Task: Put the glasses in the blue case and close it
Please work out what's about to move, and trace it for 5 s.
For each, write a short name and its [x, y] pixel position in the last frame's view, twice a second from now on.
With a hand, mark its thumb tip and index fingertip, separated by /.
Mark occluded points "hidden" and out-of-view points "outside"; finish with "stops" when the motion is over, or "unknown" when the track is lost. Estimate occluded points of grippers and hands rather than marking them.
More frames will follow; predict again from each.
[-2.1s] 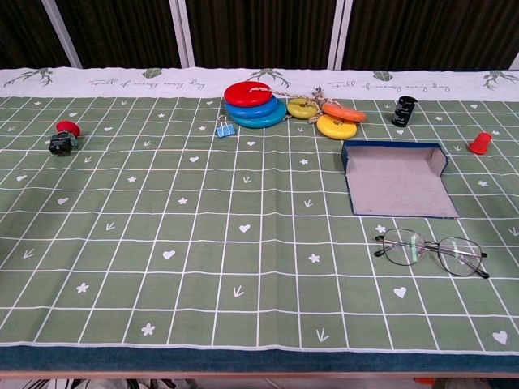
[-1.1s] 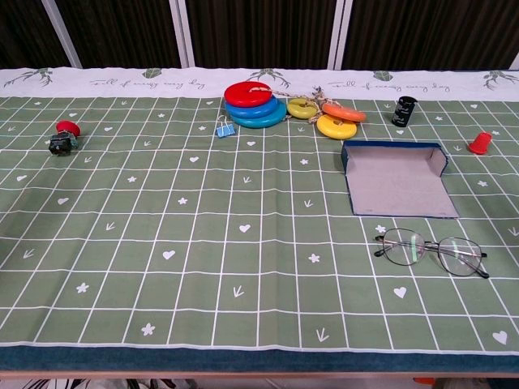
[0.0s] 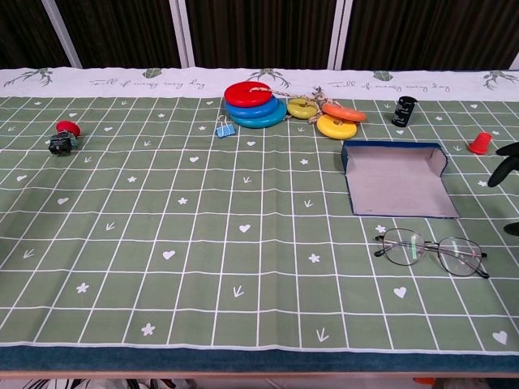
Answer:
black-rimmed glasses: [431, 252] [431, 252] [429, 249] [422, 244] [421, 242] [421, 241] [420, 239] [420, 230] [419, 185] [416, 154] [400, 157]
robot hand: [505, 229]/[490, 185] [459, 246]/[455, 215] [429, 245]/[429, 223] [416, 238]/[421, 226] [416, 235]/[422, 227] [416, 234]/[423, 228] [416, 233]/[424, 228] [417, 223]/[424, 219] [419, 179]/[423, 174] [414, 148]/[417, 143] [400, 152]/[402, 147]

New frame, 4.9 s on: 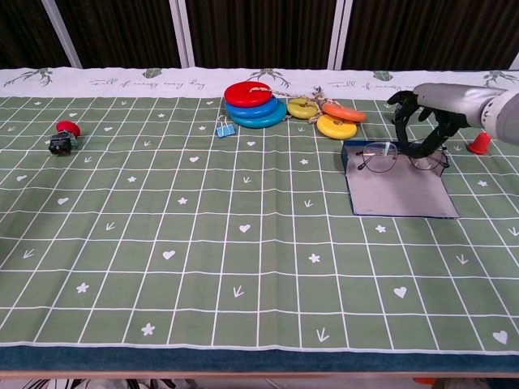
black-rimmed glasses: [403, 156] [393, 160] [393, 158] [394, 164] [394, 167] [394, 167] [394, 167] [394, 167] [393, 166] [391, 163] [395, 160]
robot hand: [403, 151]/[405, 146] [392, 155]/[395, 150] [390, 152]/[392, 149] [396, 155]/[393, 152] [399, 150]/[385, 118] [415, 161]/[391, 118] [426, 177]/[398, 141] [422, 192]/[395, 165] [419, 191]/[392, 165] [415, 188]/[389, 160] [420, 180]/[397, 157]

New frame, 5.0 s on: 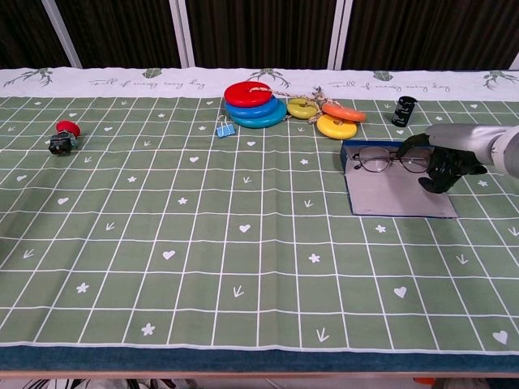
black-rimmed glasses: [395, 160] [395, 160] [395, 160] [395, 160] [395, 160] [395, 160] [395, 160] [394, 158] [393, 155] [391, 151] [389, 149]
blue glasses case: [397, 179] [397, 179] [397, 179] [397, 179] [397, 179] [397, 179] [397, 179] [396, 177] [395, 172] [393, 163] [391, 157]
robot hand: [420, 180]/[397, 156] [422, 182]/[394, 129] [424, 207]/[388, 139] [417, 218]/[385, 155] [413, 220]/[386, 163] [412, 219]/[389, 168] [411, 219]/[390, 171] [410, 215]/[391, 172] [409, 208]/[392, 173] [405, 195]/[389, 167] [403, 181]/[382, 152]

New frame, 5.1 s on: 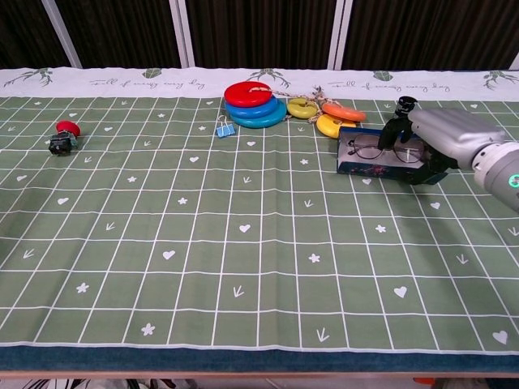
blue glasses case: [390, 156] [390, 156] [390, 156] [388, 160] [378, 173] [366, 182] [361, 169] [366, 167] stops
robot hand: [403, 177]/[380, 148] [394, 173]/[385, 160] [395, 178]/[386, 165] [392, 172]/[385, 160] [382, 173]/[375, 161] [362, 170]/[358, 158] [359, 152]/[357, 141] [365, 152]/[360, 140] [364, 149]/[352, 125] [375, 140]/[365, 65] outside

